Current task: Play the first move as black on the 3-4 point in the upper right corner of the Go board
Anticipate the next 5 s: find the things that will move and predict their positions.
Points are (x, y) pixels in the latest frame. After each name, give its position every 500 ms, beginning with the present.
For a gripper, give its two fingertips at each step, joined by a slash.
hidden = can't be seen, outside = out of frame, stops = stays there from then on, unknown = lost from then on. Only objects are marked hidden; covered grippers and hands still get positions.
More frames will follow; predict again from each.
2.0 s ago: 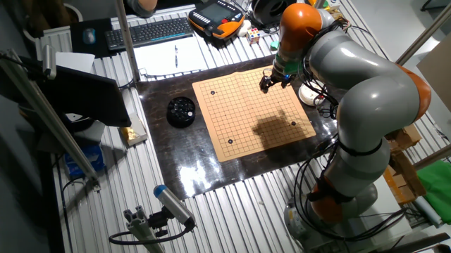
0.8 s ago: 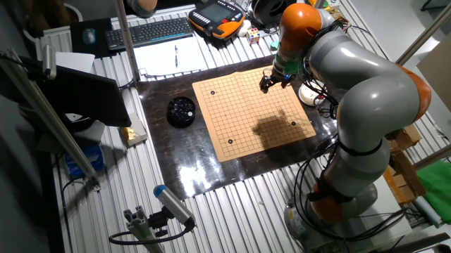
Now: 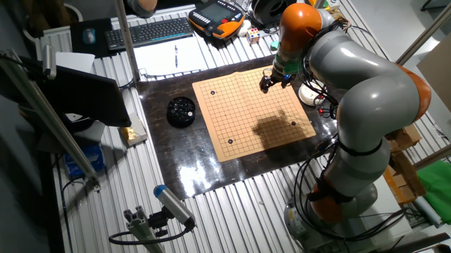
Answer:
gripper: (263, 91)/(281, 87) (265, 92)/(279, 87) (269, 92)/(275, 89) (272, 91)/(272, 91) (272, 91)/(272, 91) (272, 91)/(272, 91) (272, 91)/(272, 91) (272, 91)/(272, 91) (272, 91)/(272, 91) (262, 85)/(262, 85) (250, 84)/(250, 84)

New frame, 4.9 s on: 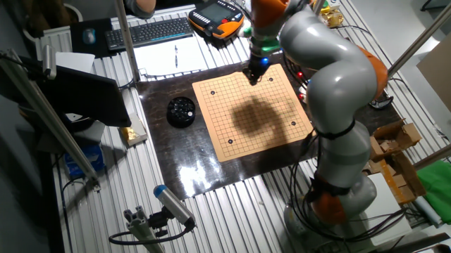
gripper: (252, 84)/(253, 84) (241, 87)/(241, 87) (230, 91)/(230, 91) (218, 96)/(218, 96) (210, 98)/(210, 98) (212, 97)/(212, 97) (212, 98)/(212, 98) (203, 101)/(203, 101) (190, 107)/(190, 107) (185, 109)/(186, 109) (181, 111)/(187, 112)

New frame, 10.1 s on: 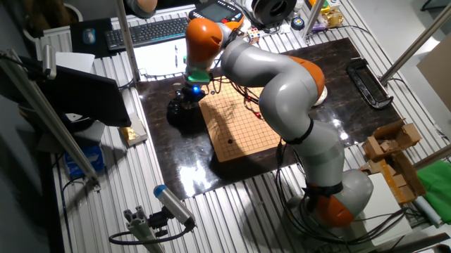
black Go stone: (187, 108) (197, 106) (213, 107) (212, 107) (214, 108) (227, 110) (236, 113) (238, 114) (238, 115) (237, 118) (236, 129)
gripper: (188, 106)/(188, 106) (200, 106)/(201, 106) (212, 106)/(212, 106) (213, 106)/(213, 106) (213, 106)/(213, 106) (227, 110)/(227, 110) (238, 112)/(238, 112) (237, 113)/(237, 113) (237, 113)/(237, 113) (237, 118)/(237, 118) (236, 127)/(236, 127)

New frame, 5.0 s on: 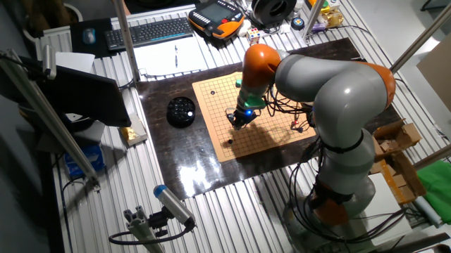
black Go stone: (236, 129) (236, 131) (236, 134) (237, 135) stops
gripper: (236, 128)/(236, 128) (236, 130)/(236, 130) (236, 132)/(236, 132) (237, 134)/(237, 134) (237, 136)/(237, 136) stops

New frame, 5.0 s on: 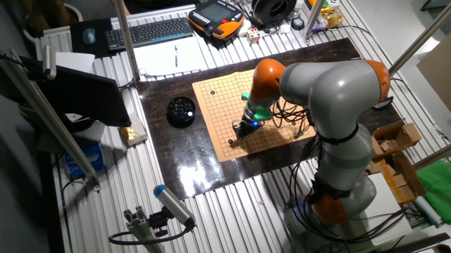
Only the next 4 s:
gripper: (238, 138)/(240, 138) (238, 138)/(241, 137) (238, 138)/(241, 138) (238, 138)/(241, 138) (238, 138)/(241, 137) (238, 137)/(241, 137) (239, 133)/(242, 132) (240, 122)/(240, 122) (245, 111)/(245, 111)

